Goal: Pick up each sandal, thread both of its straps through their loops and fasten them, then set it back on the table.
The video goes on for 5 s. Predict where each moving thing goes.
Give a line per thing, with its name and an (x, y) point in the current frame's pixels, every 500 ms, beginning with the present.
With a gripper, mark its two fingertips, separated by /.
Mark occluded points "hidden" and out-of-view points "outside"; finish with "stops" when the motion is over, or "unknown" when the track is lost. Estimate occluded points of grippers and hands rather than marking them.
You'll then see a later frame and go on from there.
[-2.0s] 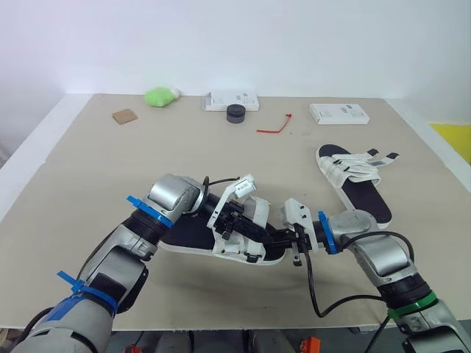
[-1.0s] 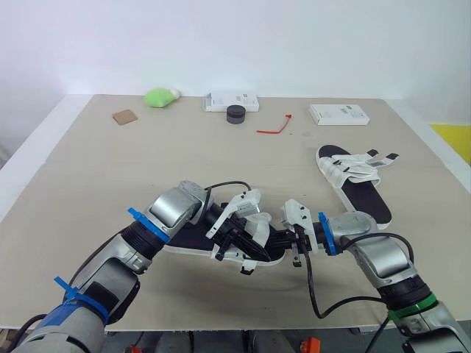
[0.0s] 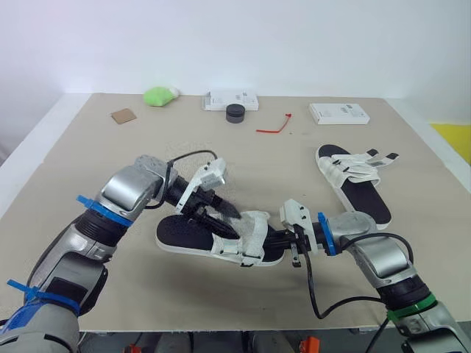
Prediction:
white sandal with black insole: (222, 238) (222, 238) (225, 237) (228, 236) (233, 231) (236, 226) (235, 226) (234, 226) (233, 225) (228, 224) (228, 221)
left gripper: (241, 217)/(240, 238) (227, 247)/(220, 277) (234, 255)/(234, 284) (240, 259)/(245, 285) (235, 246)/(239, 270) (236, 244)/(236, 269) (250, 262)/(253, 285) (247, 256)/(248, 267) (232, 257)/(230, 260) (246, 239)/(244, 242) (264, 215)/(261, 218)
right gripper: (254, 238)/(254, 244) (254, 238)/(254, 244) (256, 240)/(256, 246) (257, 241)/(258, 247) (255, 240)/(256, 245) (251, 239)/(252, 244) (249, 239)/(250, 245) (248, 239)/(249, 245) (246, 240)/(247, 246) (243, 238)/(243, 244) (243, 235)/(244, 241)

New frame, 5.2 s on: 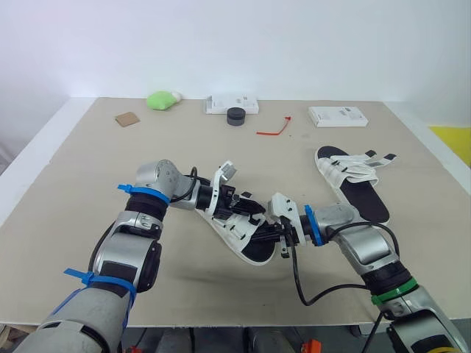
white sandal with black insole: (229, 219) (228, 220) (228, 220) (229, 218) (230, 215) (231, 209) (218, 195) (197, 177) (148, 172) (155, 174) (177, 187)
left gripper: (266, 210)/(263, 212) (276, 201)/(270, 209) (276, 193)/(268, 208) (239, 193)/(236, 214) (218, 194)/(219, 220) (222, 199)/(226, 226) (217, 192)/(220, 212) (205, 177)/(205, 184) (157, 162)/(165, 166) (155, 162)/(182, 170) (145, 188)/(166, 198)
right gripper: (244, 234)/(245, 240) (244, 235)/(245, 241) (245, 234)/(245, 240) (250, 229)/(251, 235) (267, 220)/(267, 225) (300, 205)/(300, 210) (315, 198)/(314, 202) (318, 196)/(317, 200) (310, 193)/(308, 196) (311, 193)/(310, 197) (329, 207)/(328, 210)

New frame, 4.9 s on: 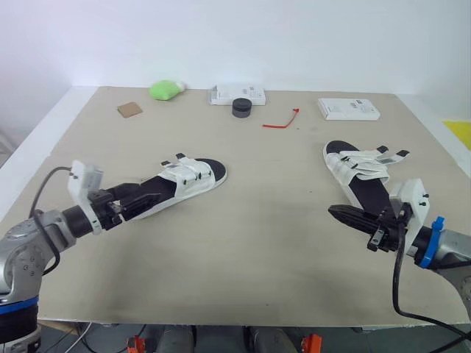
white sandal with black insole: (177, 187) (177, 187) (176, 181) (175, 171) (176, 171) (178, 170) (181, 169) (163, 167) (151, 167) stops
left gripper: (141, 186)/(162, 196) (161, 194)/(180, 208) (177, 192)/(196, 206) (179, 180)/(196, 193) (173, 176)/(187, 188) (182, 170)/(192, 178) (190, 164)/(196, 168) (174, 156)/(179, 159) (160, 165)/(168, 171) (158, 185)/(172, 198) (156, 205)/(175, 224)
right gripper: (330, 207)/(328, 211) (328, 204)/(327, 208) (330, 202)/(329, 206) (332, 201)/(331, 205) (330, 199)/(328, 203) (329, 199)/(328, 203) (329, 199)/(328, 202) (324, 199)/(322, 202) (321, 200)/(320, 203) (323, 201)/(321, 205) (324, 203)/(323, 206)

